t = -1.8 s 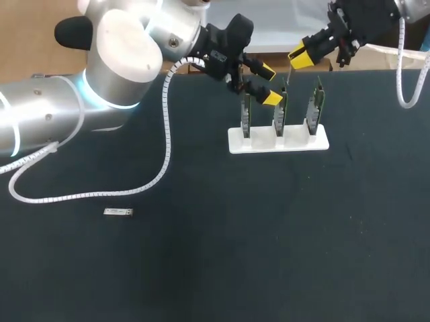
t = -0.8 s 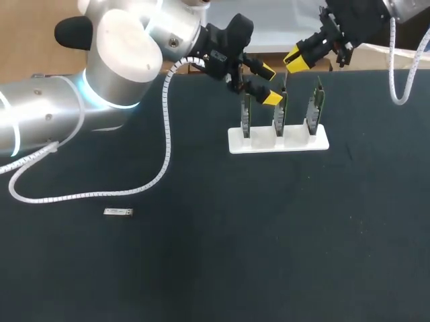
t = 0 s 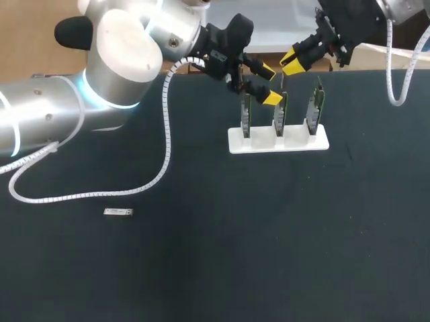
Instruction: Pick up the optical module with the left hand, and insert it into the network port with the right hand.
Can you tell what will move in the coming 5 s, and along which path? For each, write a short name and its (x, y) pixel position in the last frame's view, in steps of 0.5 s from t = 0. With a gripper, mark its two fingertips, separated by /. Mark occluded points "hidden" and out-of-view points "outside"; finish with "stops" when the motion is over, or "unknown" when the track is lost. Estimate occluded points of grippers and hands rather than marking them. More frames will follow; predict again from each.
robot's right gripper: (285, 70)/(283, 66) (286, 69)/(284, 65) (285, 71)/(284, 67) (285, 72)/(283, 68) (284, 74)/(283, 70) (285, 78)/(284, 74) (285, 80)/(284, 75) (292, 86)/(287, 63) (303, 83)/(297, 58) (299, 67)/(297, 59) (287, 62)/(287, 62)

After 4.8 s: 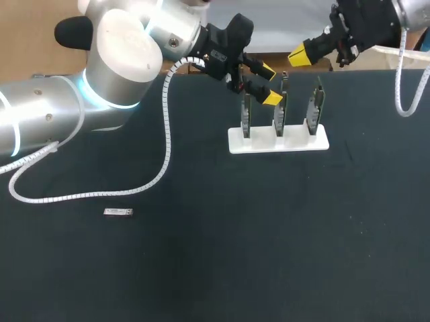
silver optical module: (284, 83) (284, 83) (284, 85) (284, 90) (283, 95) stops
robot's right gripper: (291, 60)/(291, 60) (283, 65)/(283, 65) (283, 68)/(283, 68) (283, 73)/(283, 73) (282, 82)/(282, 82) (281, 85)/(281, 84) (282, 84)/(282, 84) (286, 69)/(286, 69) (324, 66)/(324, 66) (335, 71)/(335, 71) (337, 73)/(337, 73)

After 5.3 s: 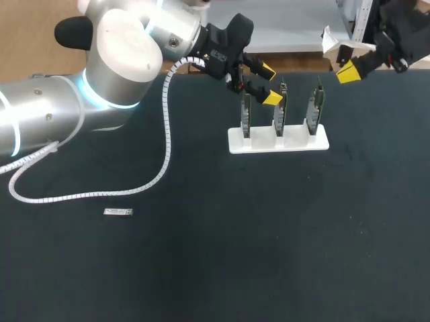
robot's left gripper: (273, 77)/(278, 99) (273, 77)/(278, 99) (273, 77)/(278, 99) (273, 77)/(278, 99) (273, 67)/(278, 90) (238, 18)/(243, 50) (154, 35)/(159, 73) (108, 32)/(111, 74) (106, 41)/(109, 85) (77, 117)/(73, 159) (83, 155)/(74, 196)
robot's right gripper: (338, 78)/(338, 78) (339, 80)/(339, 80) (339, 79)/(339, 79) (339, 82)/(335, 74) (342, 89)/(333, 68) stops

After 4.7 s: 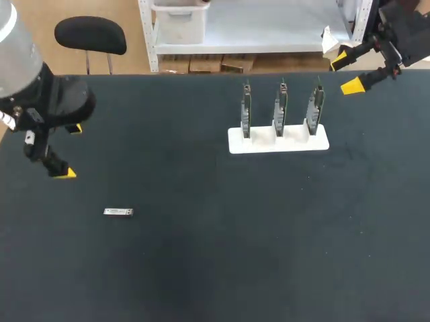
silver optical module: (118, 212) (118, 212) (118, 212) (118, 212) (118, 212) (118, 212) (118, 212) (118, 212) (118, 212) (119, 220) (118, 176)
robot's left gripper: (76, 133)/(70, 173) (89, 165)/(82, 205) (101, 186)/(94, 227) (107, 187)/(100, 225) (107, 195)/(101, 232) (110, 198)/(104, 234) (109, 201)/(103, 236) (110, 203)/(104, 238) (111, 206)/(105, 236) (107, 219)/(107, 223) (108, 182)/(108, 186)

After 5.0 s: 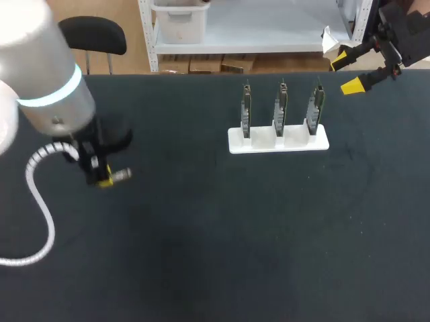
silver optical module: (118, 176) (129, 107) (136, 91) (175, 74) (240, 50) (265, 52) (271, 49) (298, 52) (317, 51) (322, 54) (325, 58)
robot's left gripper: (108, 182)/(108, 186) (120, 98)/(121, 102) (119, 98)/(119, 103) (168, 79)/(169, 83) (232, 56)/(233, 60) (263, 61)/(263, 65) (264, 58)/(264, 62) (296, 62)/(296, 66) (313, 60)/(314, 63) (319, 65)/(319, 68) (320, 69)/(321, 72)

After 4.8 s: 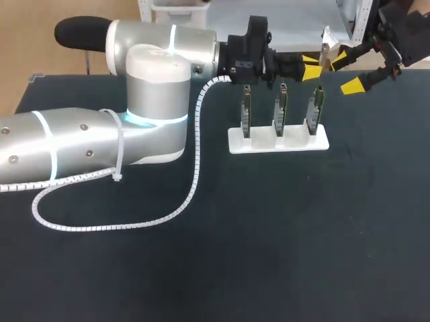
silver optical module: (324, 57) (328, 60) stops
robot's left gripper: (318, 67)/(319, 70) (324, 73)/(325, 76) stops
robot's right gripper: (342, 89)/(333, 68) (342, 89)/(333, 68) (342, 89)/(333, 68) (342, 89)/(333, 68) (342, 89)/(333, 68) (342, 89)/(333, 68) (342, 89)/(333, 68) (345, 86)/(337, 64) (356, 71)/(345, 49) (342, 70)/(330, 48) (333, 67)/(321, 44)

